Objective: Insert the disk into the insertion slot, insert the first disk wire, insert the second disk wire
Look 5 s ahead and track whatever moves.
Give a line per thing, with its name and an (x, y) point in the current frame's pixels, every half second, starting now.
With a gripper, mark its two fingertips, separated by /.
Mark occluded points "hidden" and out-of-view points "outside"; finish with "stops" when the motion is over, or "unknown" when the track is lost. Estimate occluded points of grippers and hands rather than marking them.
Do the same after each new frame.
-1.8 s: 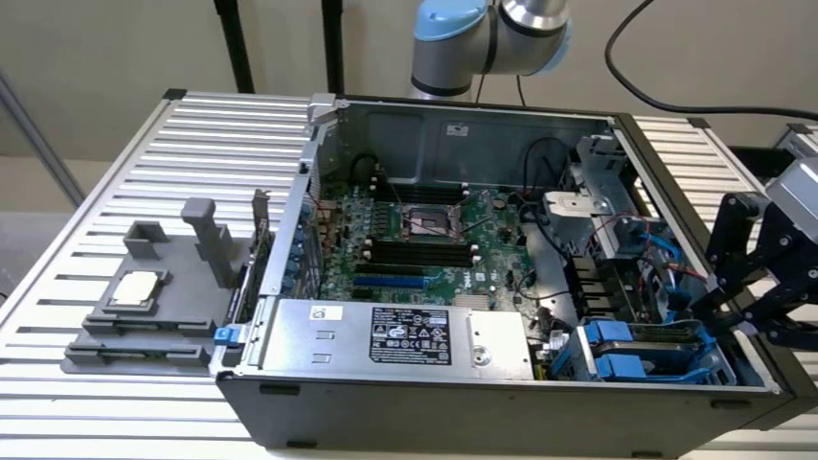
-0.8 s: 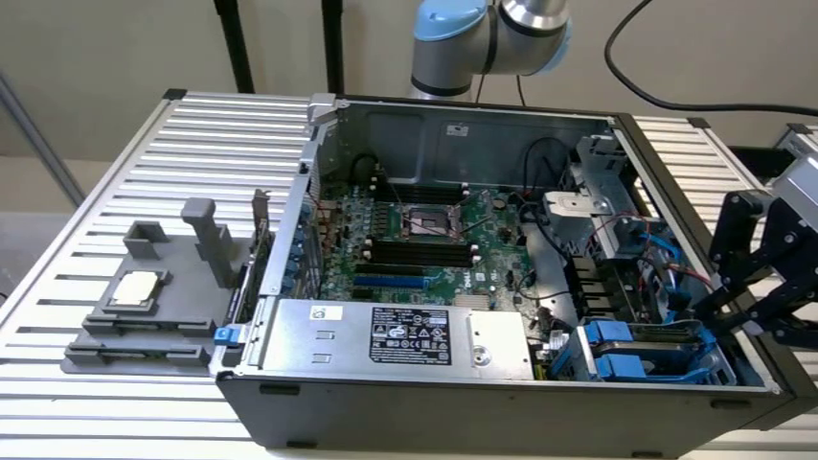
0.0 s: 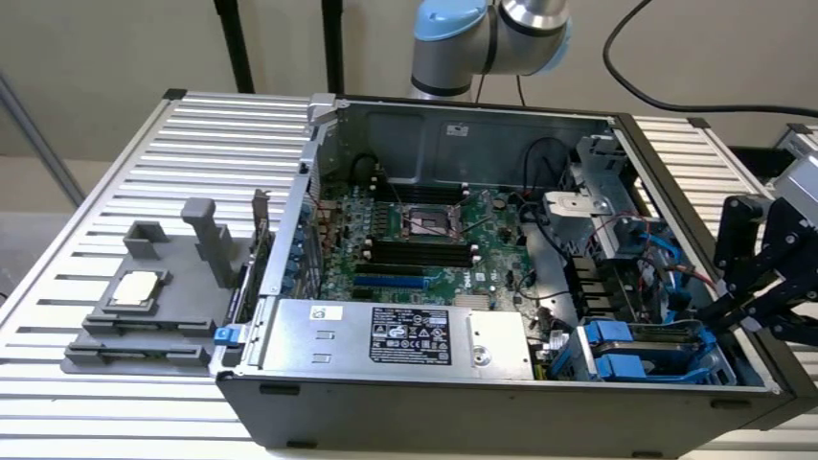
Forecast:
multicolored disk power cable: (690, 277) (686, 278) (681, 279) (677, 280) (672, 282) (668, 284) (664, 285) stops
gripper: (712, 318)/(723, 333) (715, 321)/(721, 329) (706, 321)/(712, 329) (691, 321)/(696, 329) (684, 321)/(690, 329) (678, 322)/(683, 330) (666, 322)/(671, 330) stops

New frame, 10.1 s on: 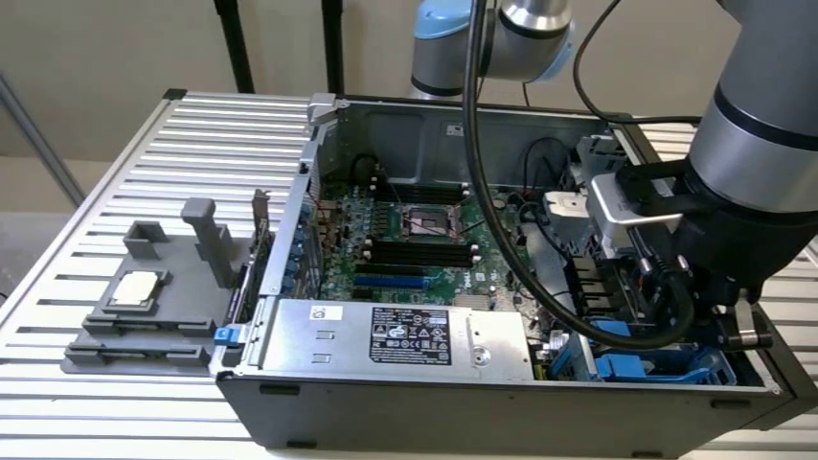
gripper: (665, 322)/(669, 329) (665, 322)/(668, 330) (665, 322)/(669, 330) (667, 323)/(671, 331) (667, 324)/(670, 332) (666, 324)/(669, 332) (668, 318)/(674, 330) (681, 302)/(690, 318) (696, 286)/(705, 303) (689, 276)/(699, 293) (671, 263)/(680, 279)

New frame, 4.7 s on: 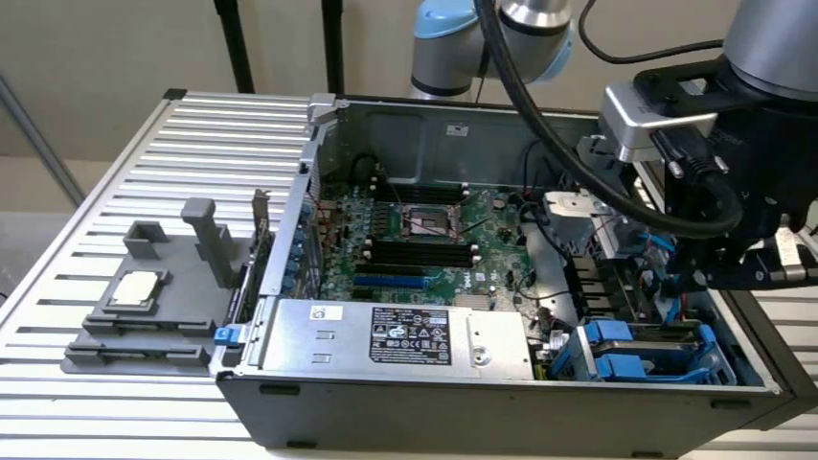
gripper: (681, 271)/(690, 287) (668, 261)/(676, 277) (664, 264)/(672, 279) (664, 270)/(673, 285) (657, 269)/(665, 284) (652, 269)/(660, 283) (654, 273)/(663, 287) (655, 274)/(666, 292) (656, 272)/(669, 293) (657, 278)/(667, 294) (656, 282)/(663, 292)

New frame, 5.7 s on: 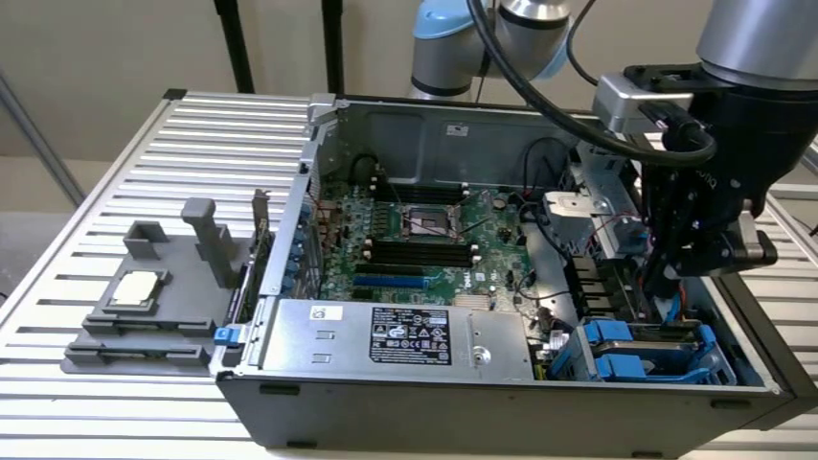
gripper: (656, 285)/(660, 290) (657, 294)/(660, 300) (657, 304)/(660, 311) (655, 312)/(658, 318) (652, 318)/(655, 324) stops

